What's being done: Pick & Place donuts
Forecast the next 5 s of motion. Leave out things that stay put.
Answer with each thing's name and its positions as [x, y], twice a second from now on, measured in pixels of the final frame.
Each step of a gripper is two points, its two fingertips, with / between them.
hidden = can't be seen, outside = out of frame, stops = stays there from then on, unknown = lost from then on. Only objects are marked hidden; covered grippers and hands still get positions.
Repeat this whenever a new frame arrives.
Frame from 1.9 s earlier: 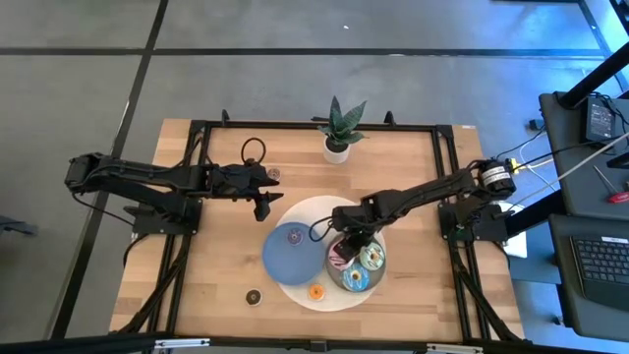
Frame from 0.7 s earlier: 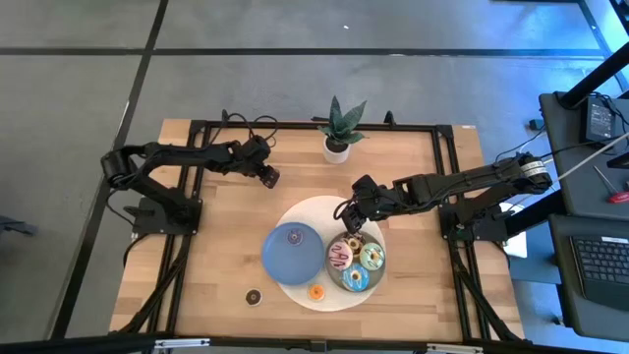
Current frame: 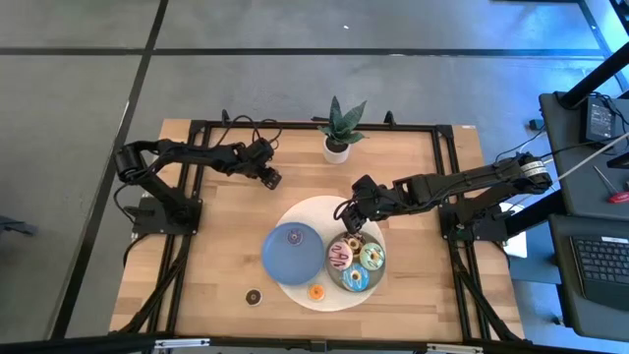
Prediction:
small light brown donut: hidden hidden [281, 182] [284, 227] [278, 250] stops
robot's left gripper: [265, 170]/[273, 176] [268, 172]/[272, 175] [279, 181]/[280, 183] [283, 224]/[283, 225] [277, 246]/[278, 248] [280, 248]/[280, 249] [279, 247]/[280, 250] [279, 246]/[281, 252] [262, 257]/[262, 265] [250, 279]/[251, 286] [253, 289]/[255, 296]

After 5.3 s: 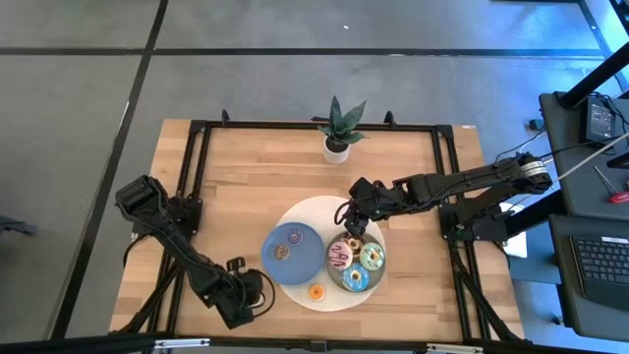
small dark chocolate donut: [254, 297] [254, 298] [265, 289] [289, 269] [306, 254] [310, 250] stops
robot's left gripper: [254, 289]/[255, 297] [253, 295]/[253, 301] [256, 290]/[256, 291] [289, 260]/[289, 260] [306, 248]/[306, 249] [311, 246]/[311, 247] [311, 245]/[311, 247] [311, 243]/[311, 247] [311, 241]/[311, 249] [305, 238]/[306, 248] [306, 238]/[308, 248]

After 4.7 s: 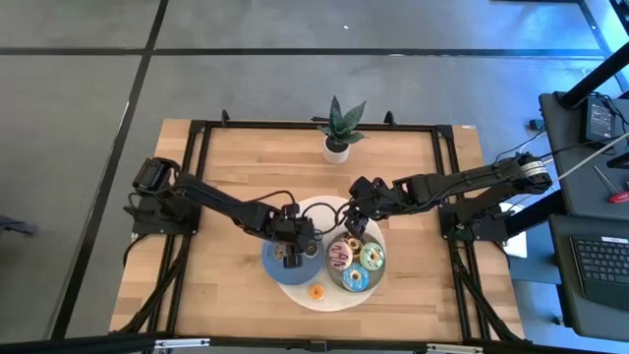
robot's left gripper: [306, 234]/[307, 244] [307, 245]/[309, 255] [313, 272]/[311, 282] [314, 294]/[312, 300] [315, 294]/[314, 298] [320, 293]/[318, 297] [320, 292]/[318, 298] [319, 289]/[316, 300] [320, 295]/[317, 305] [319, 294]/[317, 301] [317, 284]/[315, 289]

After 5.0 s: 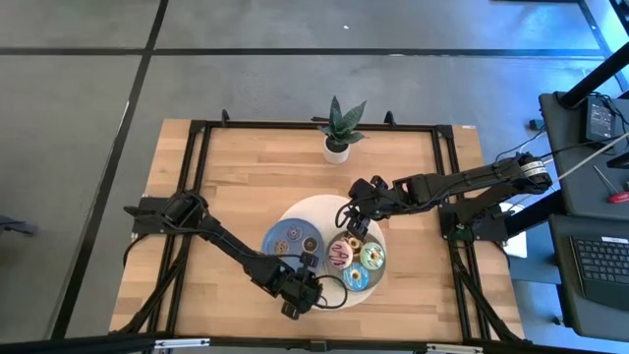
robot's left gripper: [317, 284]/[315, 289] [316, 286]/[316, 287] [317, 285]/[317, 285] [313, 265]/[313, 265] [302, 265]/[302, 265] [298, 260]/[298, 260] [300, 259]/[300, 259] [300, 256]/[300, 258] [299, 259]/[299, 261] [298, 256]/[298, 262] [294, 239]/[295, 246]

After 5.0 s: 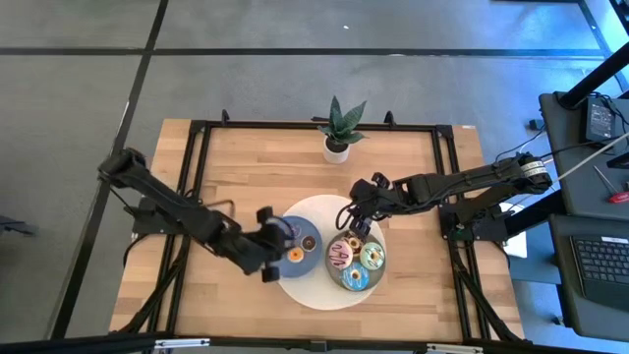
robot's left gripper: [294, 239]/[295, 246] [274, 226]/[273, 232] [256, 200]/[256, 205] [250, 187]/[250, 192] [252, 185]/[252, 190] [251, 178]/[252, 182] stops
robot's right gripper: [349, 211]/[353, 202] [366, 227]/[367, 218] [383, 216]/[383, 206] [395, 205]/[392, 197] [394, 198]/[393, 189] [399, 199]/[397, 191] stops

